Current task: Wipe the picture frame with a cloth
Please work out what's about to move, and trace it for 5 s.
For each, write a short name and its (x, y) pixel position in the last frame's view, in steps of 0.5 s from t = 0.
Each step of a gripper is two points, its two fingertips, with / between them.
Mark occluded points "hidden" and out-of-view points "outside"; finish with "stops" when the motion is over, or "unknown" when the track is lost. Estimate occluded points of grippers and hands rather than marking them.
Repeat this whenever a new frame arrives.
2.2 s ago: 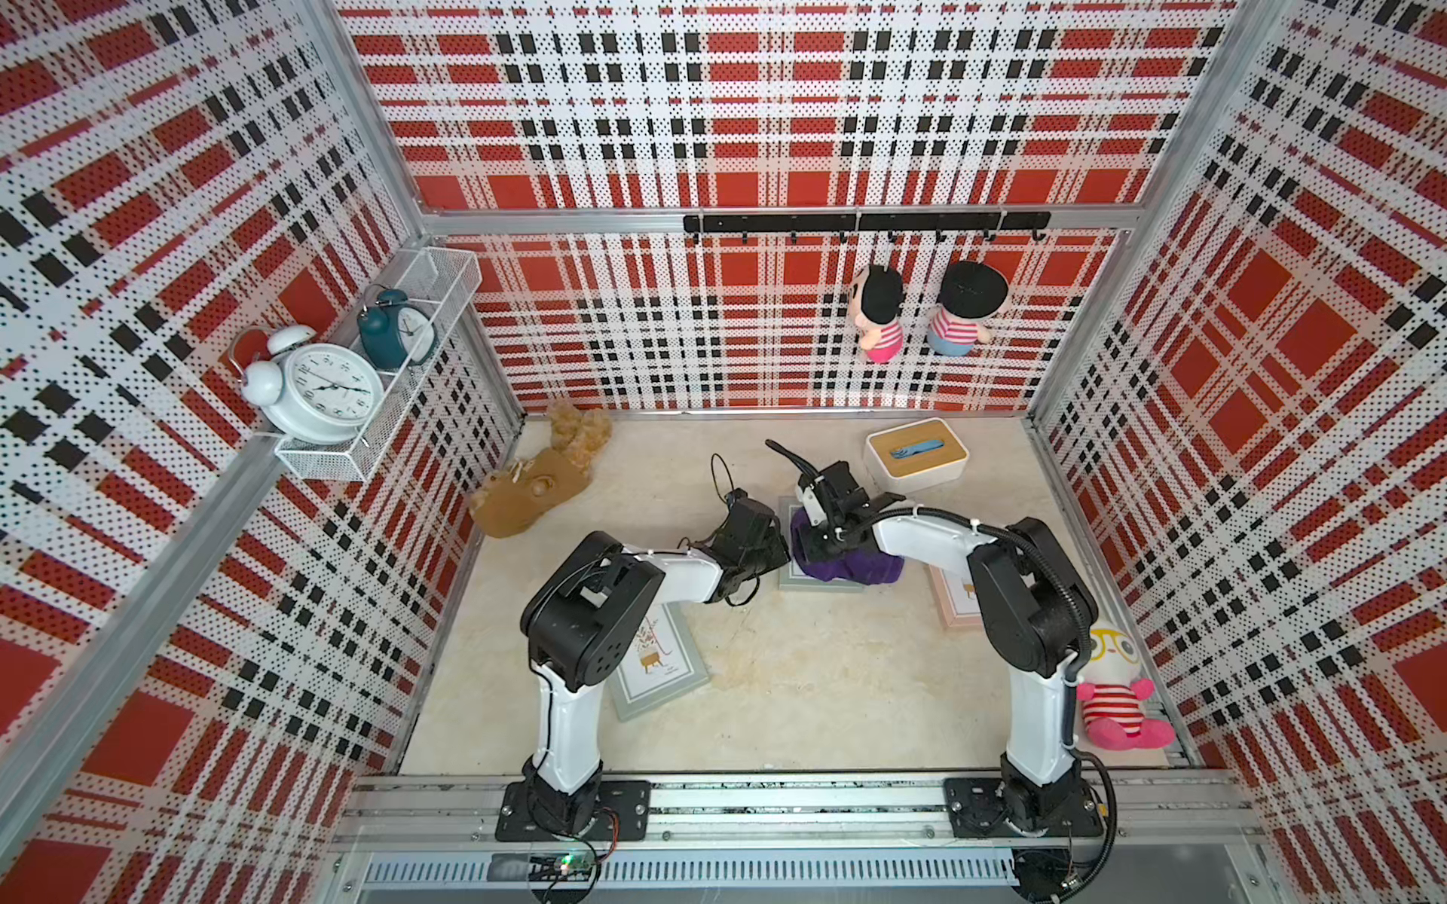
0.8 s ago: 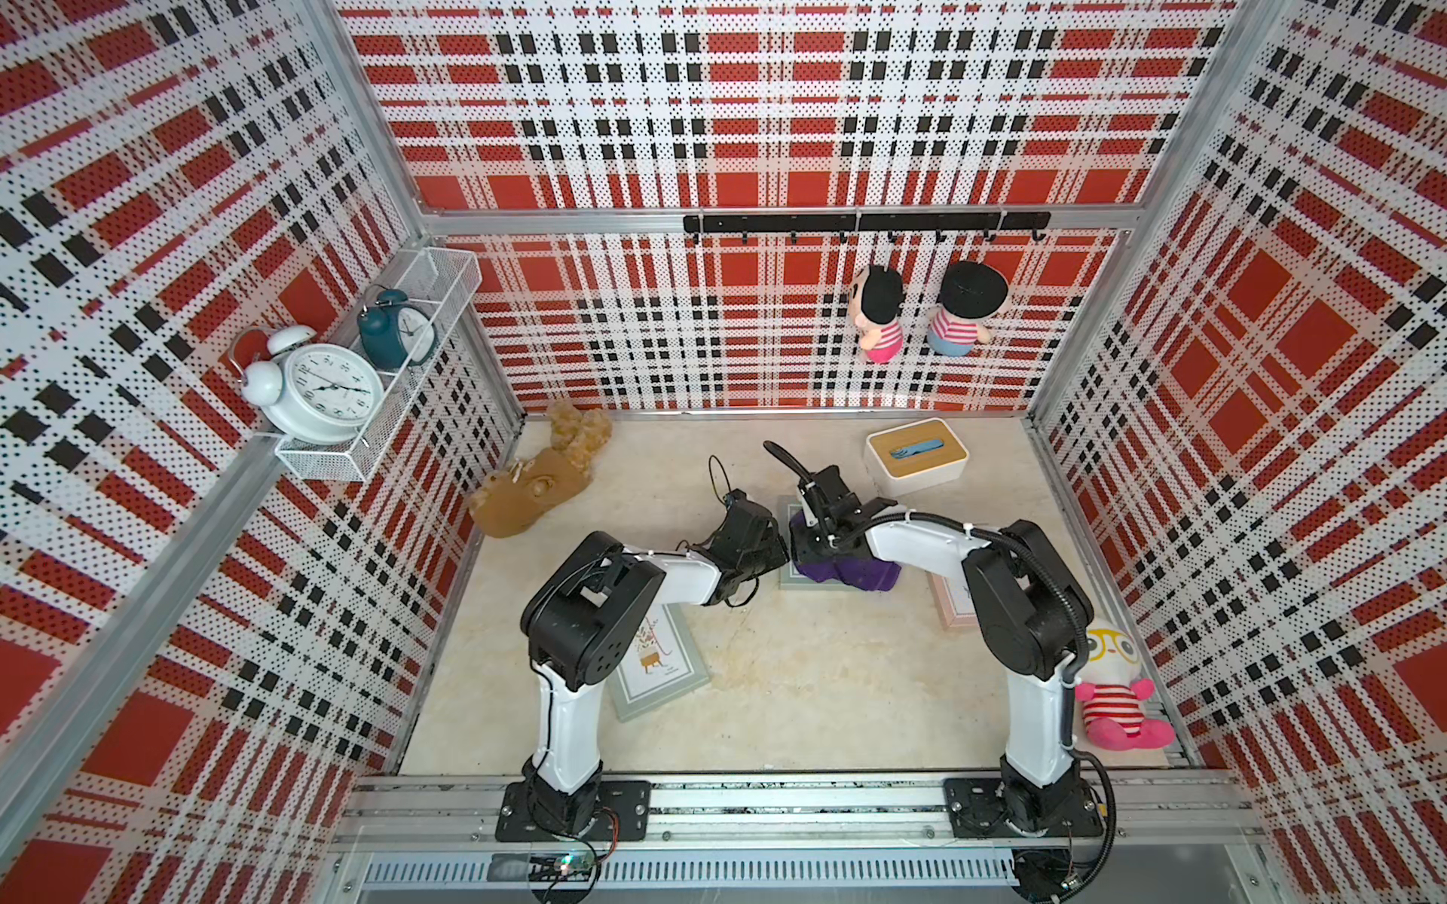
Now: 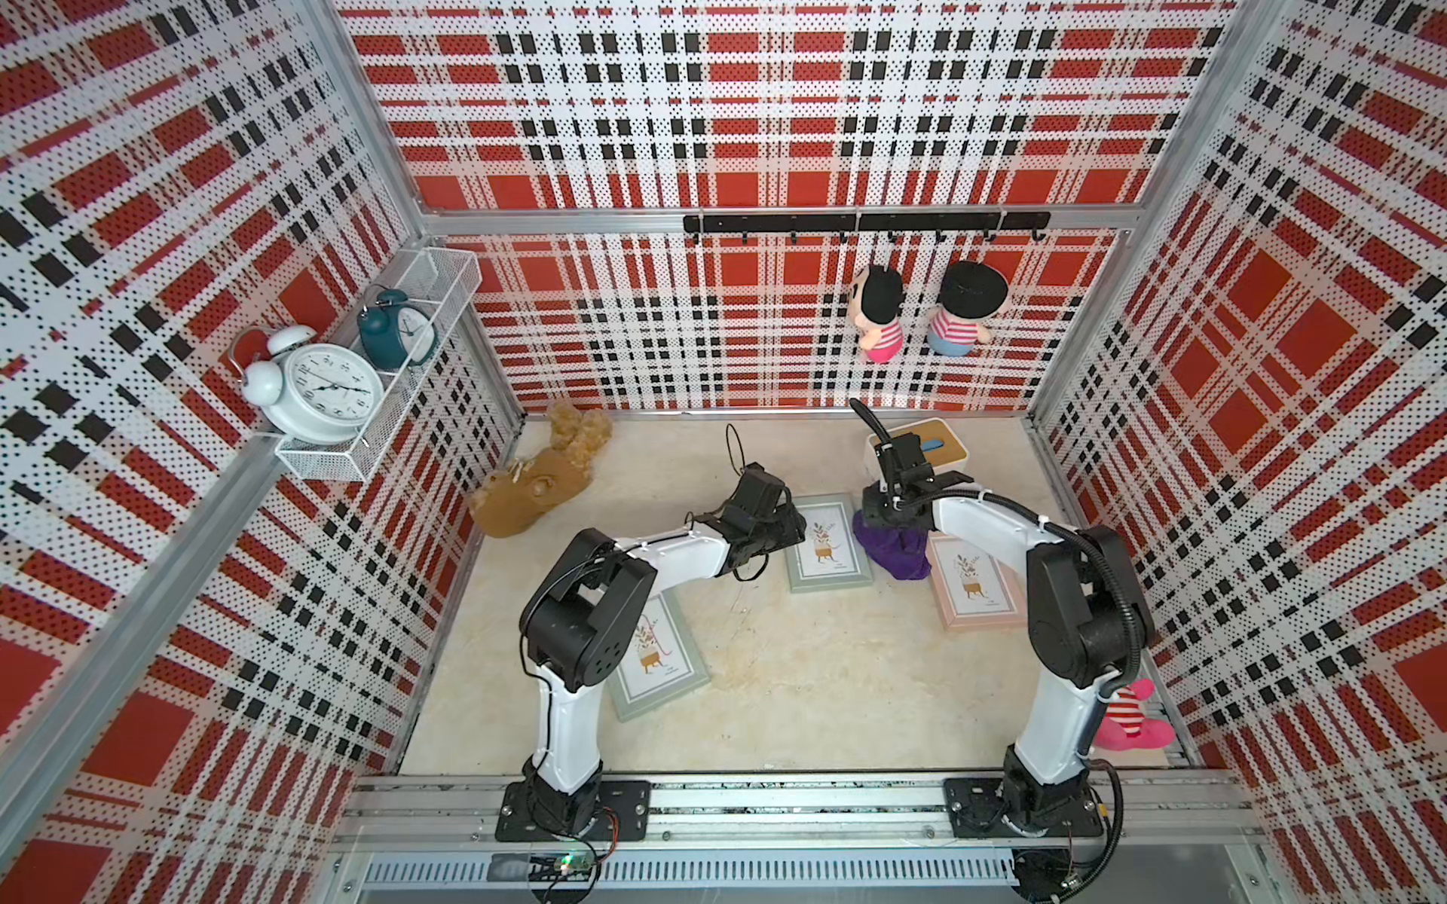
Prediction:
purple cloth: (891, 545) (874, 541) (864, 538) (836, 539) (830, 534) (824, 531) (828, 544) (822, 532) (828, 535) (852, 562) (858, 558)
robot's left gripper: (783, 528)/(805, 521) (759, 550)/(778, 542) (754, 549)/(767, 544) stops
robot's right gripper: (874, 511)/(879, 511) (838, 526)/(844, 526) (823, 519)/(828, 518) (797, 527)/(802, 526) (800, 543)/(806, 543) (786, 529)/(791, 529) (781, 525)/(786, 524) (798, 542)/(804, 541) (807, 535)/(813, 534) (818, 540)/(824, 539) (810, 507)/(816, 506)

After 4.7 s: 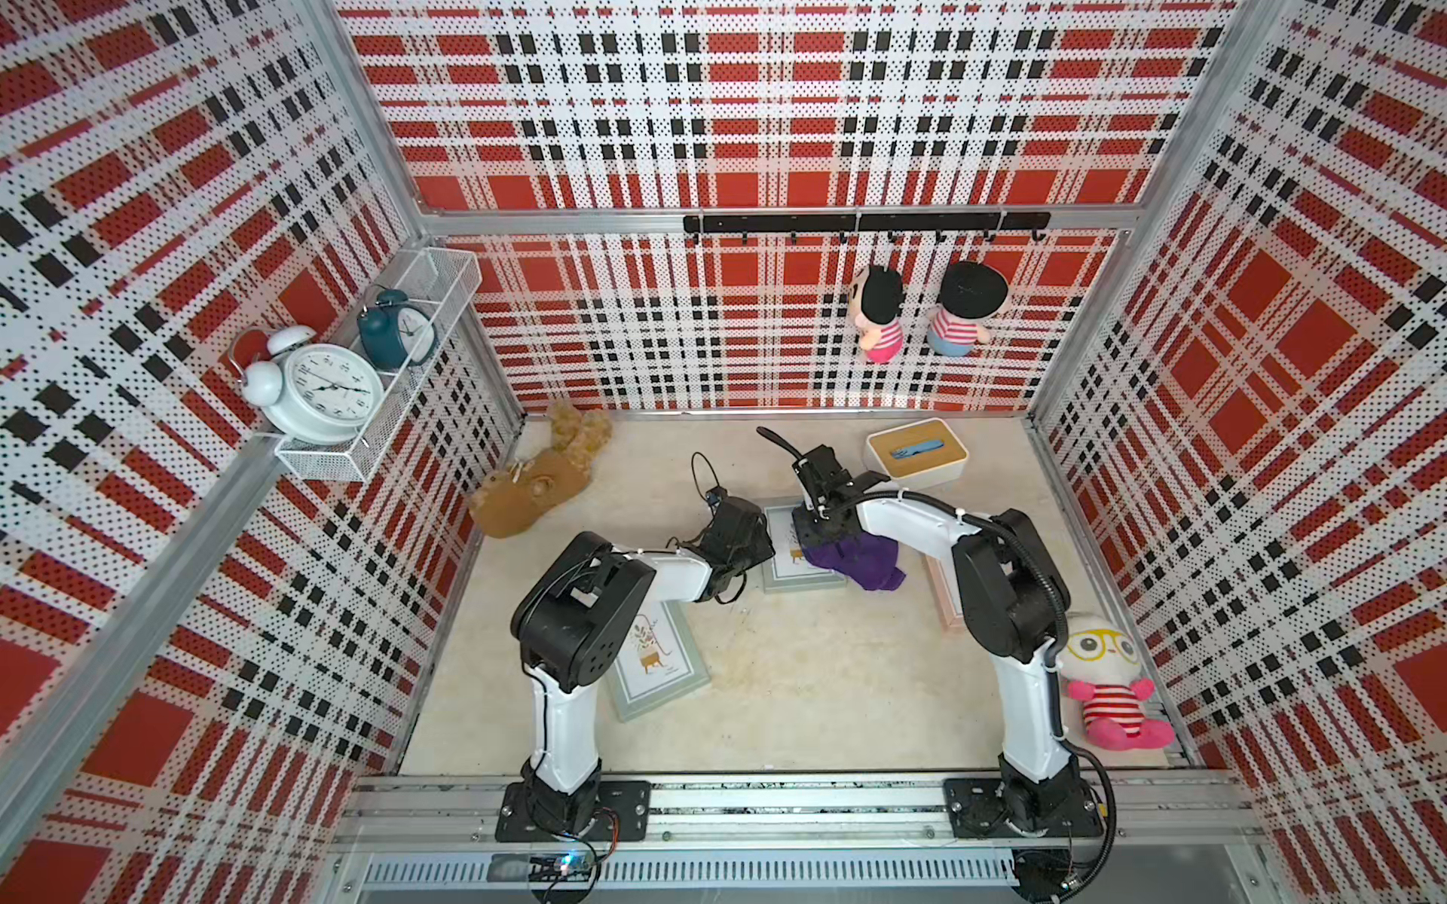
purple cloth: (852, 558) (861, 558) (852, 543) (851, 529) (857, 515) (847, 518) (834, 515) (868, 554) (866, 529) (865, 523) (854, 519)
robot's right gripper: (811, 531)/(817, 529) (818, 534)/(824, 532) (814, 523)/(820, 521) (780, 514)/(785, 513) (833, 483)/(839, 482) (819, 545)/(824, 543) (801, 492)/(806, 491) (825, 533)/(830, 532) (816, 497)/(822, 496) (859, 502)/(864, 502) (815, 506)/(821, 505)

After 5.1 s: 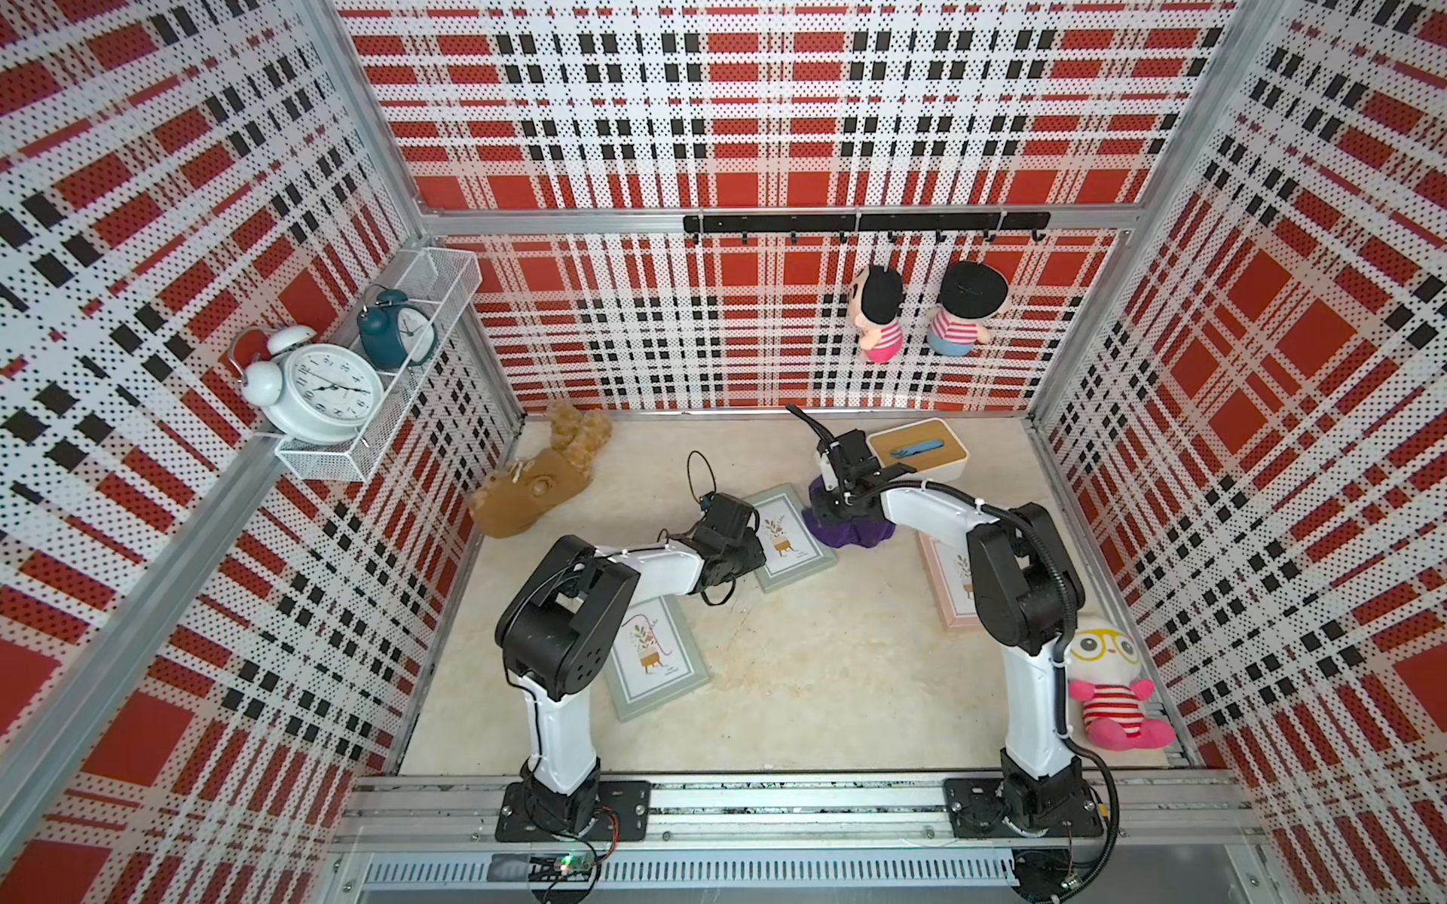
purple cloth: (848, 518) (831, 530) (815, 543) (803, 549) (799, 549) (812, 539) (853, 509) (826, 517) (838, 499) (868, 463) (861, 468)
robot's left gripper: (744, 558)/(760, 550) (744, 558)/(755, 551) (747, 557)/(756, 551) (748, 557)/(757, 551) (751, 556)/(759, 550) (755, 554)/(764, 549) (756, 554)/(764, 549) (758, 555)/(766, 551) (758, 548)/(771, 543) (744, 529)/(766, 520) (759, 517)/(767, 513)
robot's right gripper: (819, 508)/(824, 507) (771, 551)/(776, 549) (799, 543)/(804, 541) (801, 544)/(806, 542) (785, 554)/(790, 552) (792, 543)/(797, 541) (820, 491)/(825, 491) (788, 523)/(793, 522) (818, 481)/(824, 481) (873, 429)/(879, 430) (871, 430)/(877, 431)

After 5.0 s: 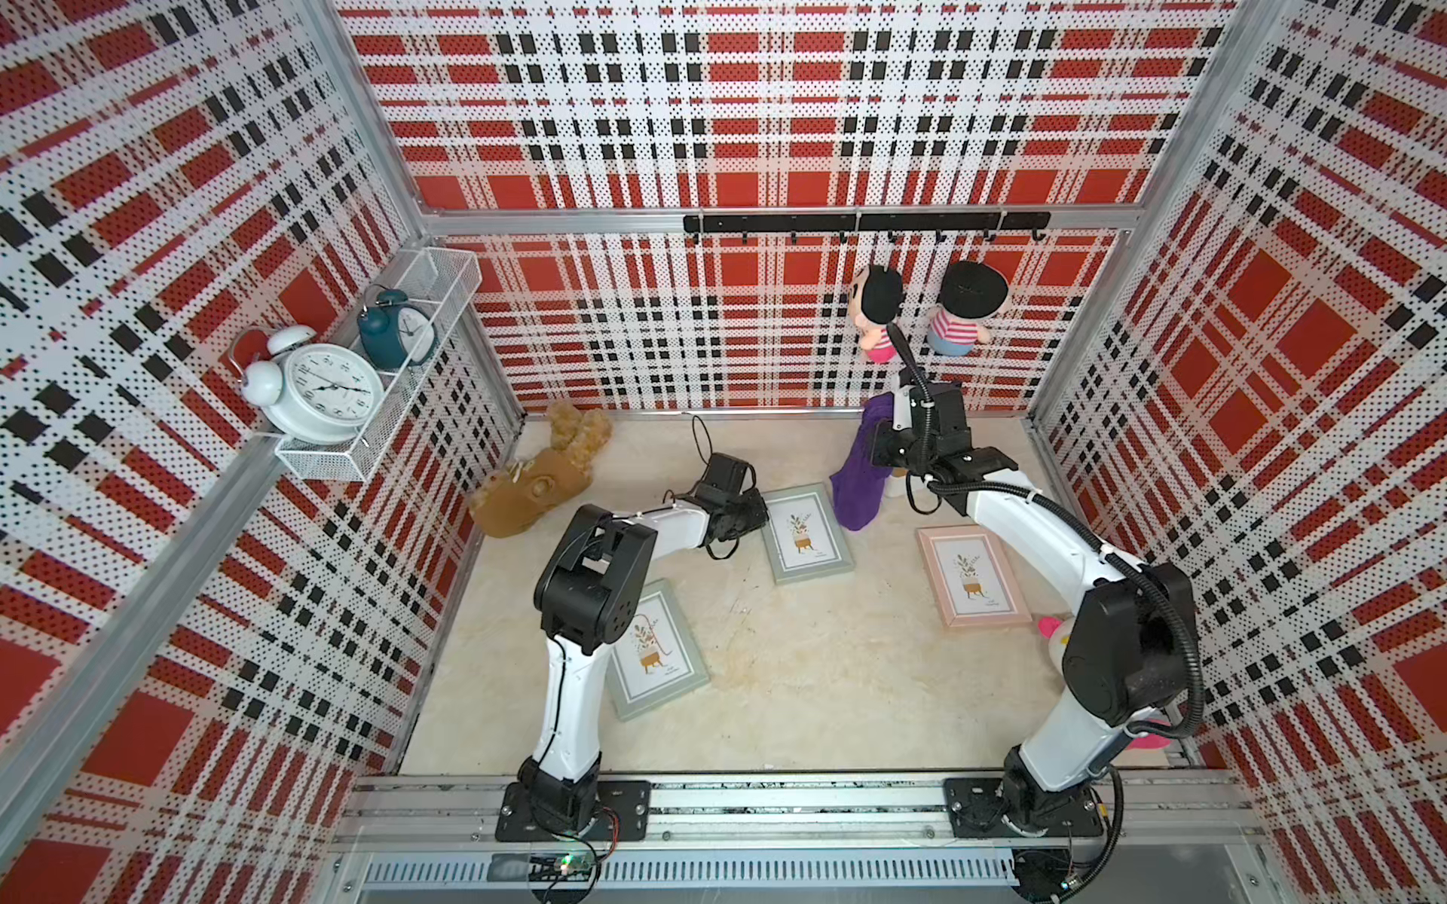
purple cloth: (861, 468) (866, 466) (866, 460) (853, 470) (803, 519) (759, 564) (779, 550) (800, 536) (798, 554) (813, 542) (805, 562)
grey-green picture frame: (805, 533) (850, 565) (887, 578) (913, 588) stops
grey-green picture frame: (651, 649) (651, 649) (651, 649) (651, 649) (651, 649) (654, 646) (699, 611) (745, 577) (746, 574) (736, 580) (733, 580)
robot's left gripper: (759, 517)/(767, 513) (810, 536)/(817, 533) (862, 564)/(874, 559) (752, 552)/(787, 529) (592, 589)/(622, 547) (596, 651)/(623, 615) (650, 635)/(661, 622) (704, 574)/(716, 564) (703, 549)/(726, 537) (682, 558)/(709, 541) (688, 598)/(706, 587)
robot's right gripper: (871, 430)/(877, 431) (875, 429)/(881, 429) (889, 411)/(896, 412) (846, 429)/(852, 429) (764, 529)/(769, 528) (760, 546)/(766, 546) (764, 545)/(770, 544) (805, 519)/(810, 519) (808, 538)/(813, 537) (825, 506)/(831, 505) (781, 575)/(786, 572)

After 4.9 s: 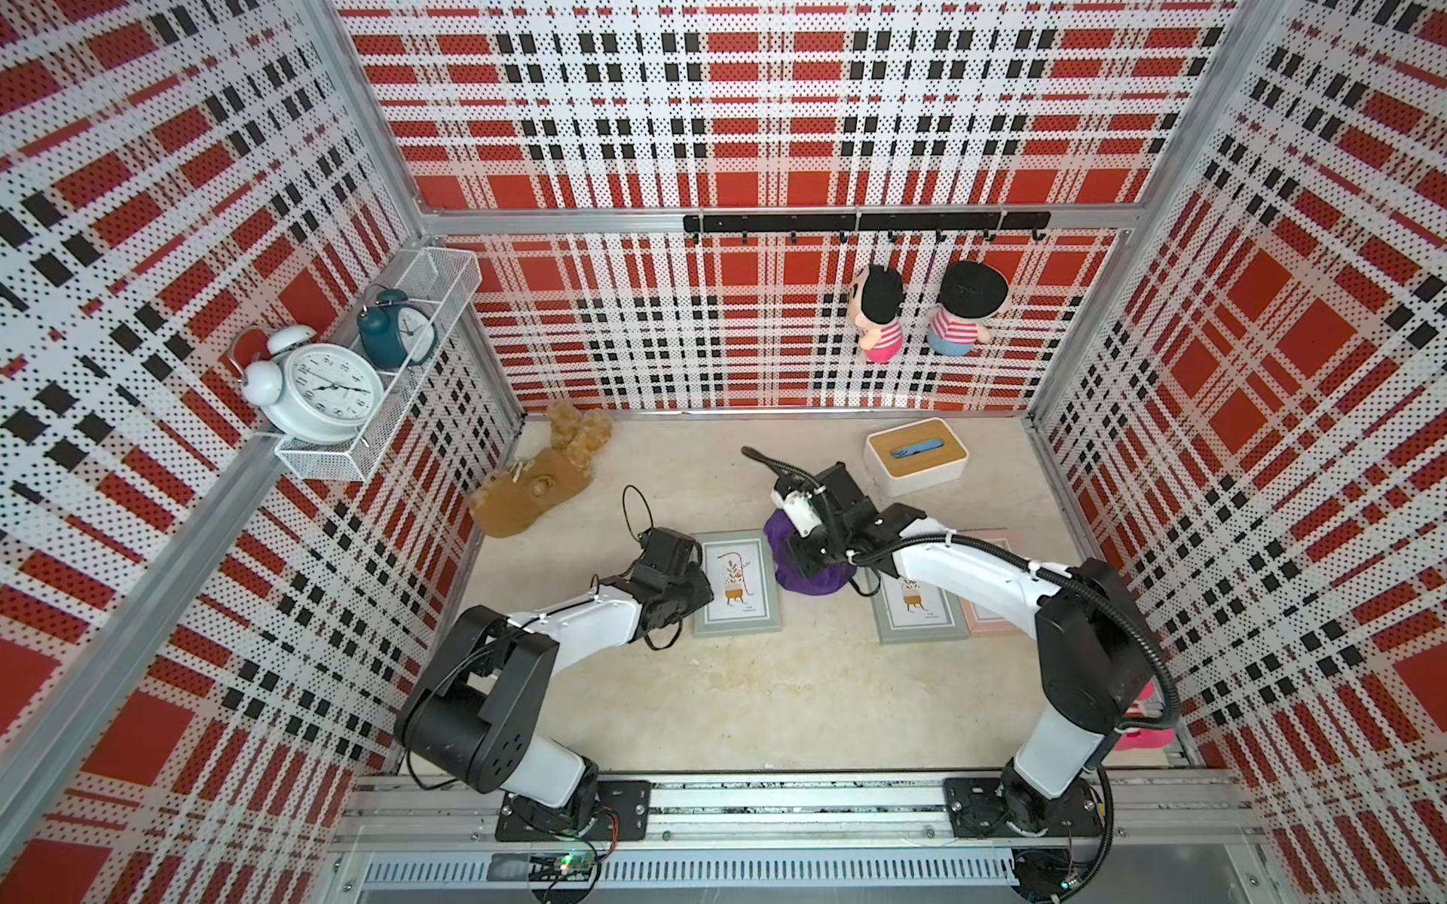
purple cloth: (807, 558) (798, 571) (787, 560) (785, 570) (788, 546) (788, 524) (785, 528) (793, 555) (781, 532) (791, 563) (798, 574)
robot's right gripper: (787, 548)/(792, 545) (773, 588)/(778, 585) (760, 556)/(765, 553) (750, 558)/(755, 557) (760, 550)/(764, 549) (779, 565)/(783, 564) (753, 533)/(757, 532) (746, 527)/(749, 527) (738, 521)/(743, 520) (761, 574)/(765, 573) (742, 517)/(746, 517)

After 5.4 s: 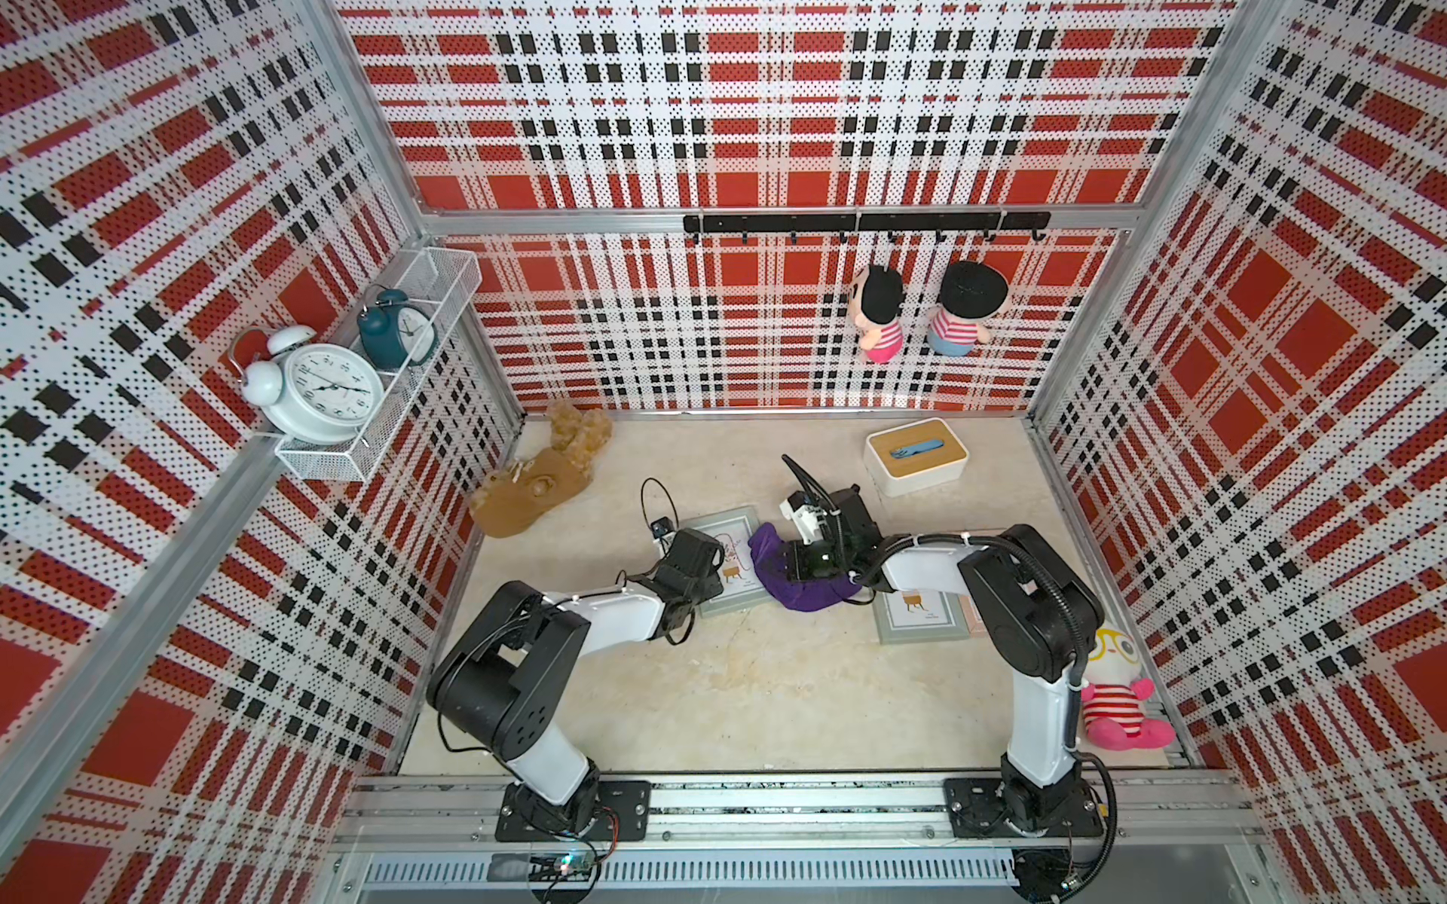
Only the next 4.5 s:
purple cloth: (800, 572) (802, 560) (803, 578) (803, 589) (779, 602) (800, 613) (809, 614) (811, 613) (812, 612) (786, 618)
robot's right gripper: (766, 566)/(770, 566) (748, 521)/(752, 521) (778, 568)/(783, 568) (768, 581)/(773, 580) (731, 580)/(736, 580) (755, 585)/(761, 584) (726, 594)/(732, 593) (777, 585)/(783, 585) (757, 592)/(763, 591) (735, 603)/(741, 602)

